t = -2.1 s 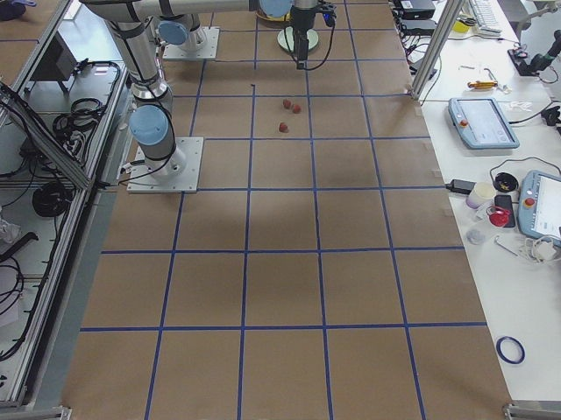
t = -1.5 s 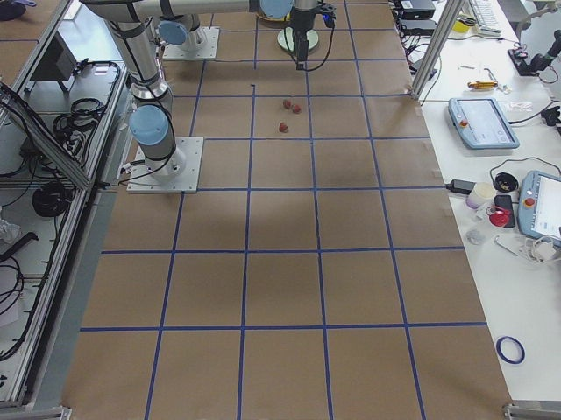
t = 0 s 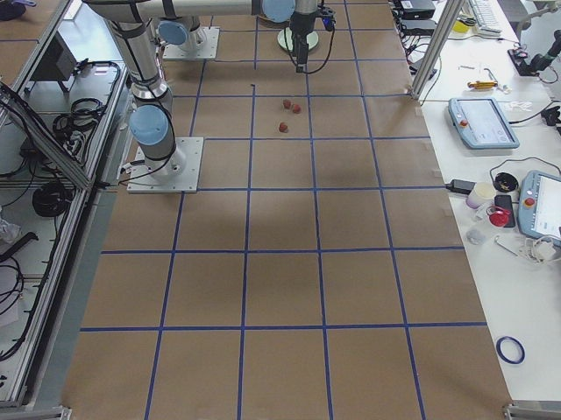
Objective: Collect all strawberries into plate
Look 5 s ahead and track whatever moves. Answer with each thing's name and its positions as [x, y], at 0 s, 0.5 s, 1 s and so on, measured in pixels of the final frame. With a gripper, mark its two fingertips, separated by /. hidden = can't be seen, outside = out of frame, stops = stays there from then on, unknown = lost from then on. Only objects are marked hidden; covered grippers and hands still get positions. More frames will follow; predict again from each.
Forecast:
robot's right gripper: [295, 57]/[299, 72] [293, 60]/[297, 75] [291, 65]/[294, 80] [287, 84]/[290, 99] [277, 100]/[282, 115] [274, 108]/[281, 123] [275, 112]/[283, 126] [274, 116]/[282, 130] [275, 118]/[283, 132] [278, 126]/[281, 132] [285, 122]/[287, 126]

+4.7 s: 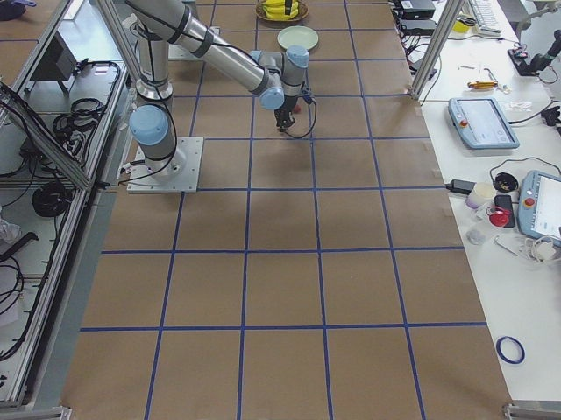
red strawberry: [283, 128] [291, 114] [295, 102] [294, 94] [292, 87] [290, 86] [288, 86] stops
robot's right gripper: [279, 127]/[281, 131] [290, 116]/[293, 120] [293, 95]/[295, 100] [290, 82]/[292, 87] [289, 83]/[292, 88] [287, 84]/[289, 88] [284, 84]/[286, 89] [282, 73]/[289, 88] [294, 75]/[300, 88] [295, 90]/[296, 102] [296, 91]/[288, 103]

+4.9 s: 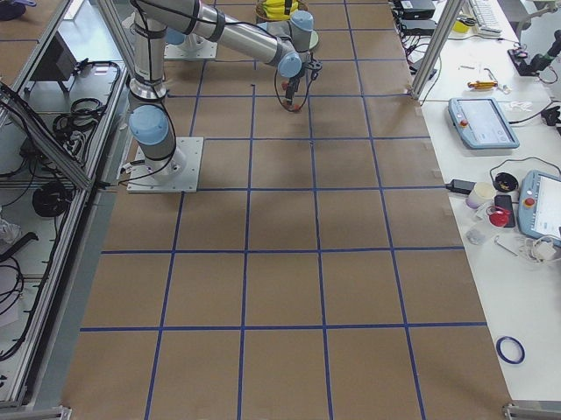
red strawberry: [287, 103] [287, 103] [287, 103] [287, 103] [287, 103] [289, 99] [293, 91] [296, 83] [296, 78] [295, 73] [293, 70]
robot's left gripper: [286, 3]/[286, 15] [285, 5]/[285, 17] [285, 6]/[284, 18] [284, 6]/[284, 18] [284, 6]/[284, 18] [284, 6]/[283, 19] [284, 5]/[284, 17] [284, 1]/[284, 14] [284, 0]/[283, 13] outside/[281, 11] outside/[279, 4]
robot's right gripper: [294, 92]/[289, 104] [300, 91]/[287, 101] [297, 96]/[281, 103] [300, 95]/[283, 102] [297, 99]/[280, 105] [294, 101]/[281, 105] [295, 99]/[289, 101] [300, 82]/[294, 85] [298, 65]/[293, 68] [297, 66]/[293, 70] [296, 70]/[292, 74]

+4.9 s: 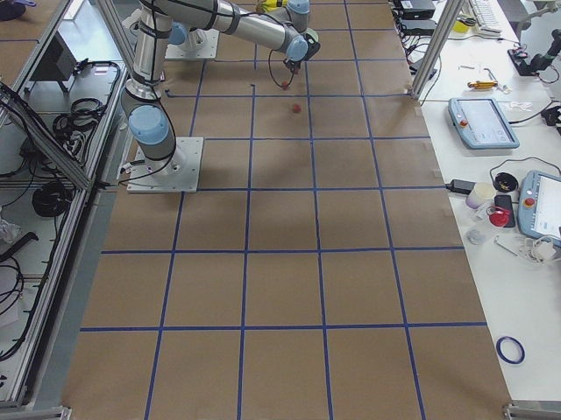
red strawberry: [294, 70] [290, 71] [287, 73] [284, 74] [278, 76] [273, 77] stops
robot's left gripper: outside/[278, 6] outside outside outside outside outside/[293, 1] outside/[289, 4] outside/[288, 7] stops
robot's right gripper: [296, 69]/[292, 73] [294, 69]/[290, 73] [290, 72]/[286, 75] [292, 70]/[284, 77] [297, 57]/[286, 70] [297, 71]/[289, 82] [297, 84]/[292, 95] [307, 95]/[301, 107] [305, 97]/[298, 109] [299, 102]/[293, 114] [296, 108]/[293, 114]

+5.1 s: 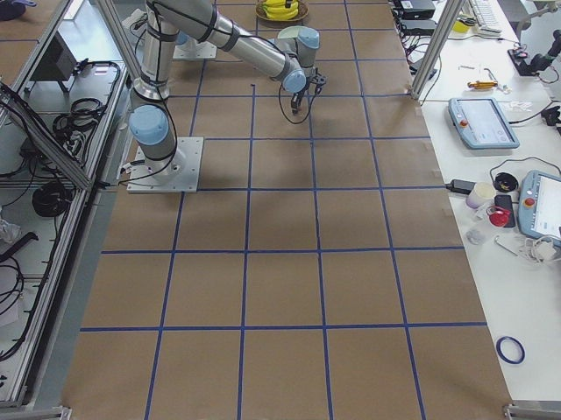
red strawberry: [296, 108] [297, 94] [298, 80] stops
robot's left gripper: outside/[287, 9] outside/[287, 8] outside/[288, 6] outside/[288, 4] outside/[287, 4] outside/[287, 4] outside/[288, 4] outside/[288, 6] outside/[292, 10] [292, 5]/[293, 18] [294, 16]/[294, 29]
robot's right gripper: [296, 109]/[294, 113] [304, 94]/[302, 99] [300, 75]/[297, 80] [298, 72]/[296, 77] [295, 73]/[293, 78] [296, 63]/[290, 77] [302, 61]/[298, 75] [305, 74]/[305, 87] [309, 86]/[309, 98] [291, 70]/[289, 84] [284, 62]/[283, 78]

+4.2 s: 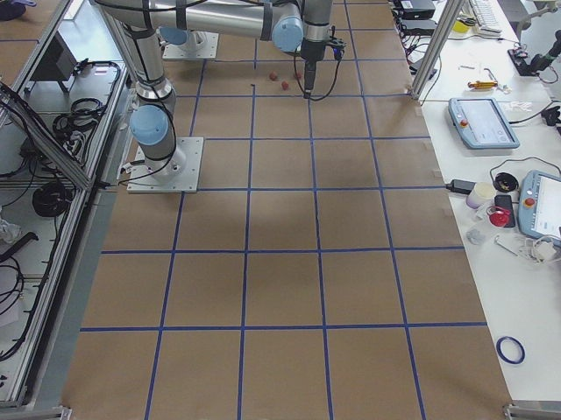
robot's left gripper: outside/[293, 12] [293, 8]/[294, 21] [294, 21]/[294, 34] [298, 36]/[297, 48] [303, 50]/[300, 61] [303, 61]/[300, 72] [302, 69]/[299, 79] [300, 71]/[297, 81] [297, 72]/[294, 79] [296, 73]/[295, 78] [299, 67]/[297, 71]
robot's right gripper: [305, 83]/[305, 96] [287, 66]/[285, 81] [282, 61]/[283, 77] [278, 59]/[280, 76] [277, 63]/[279, 80] [275, 67]/[277, 84] [276, 69]/[278, 86] stops

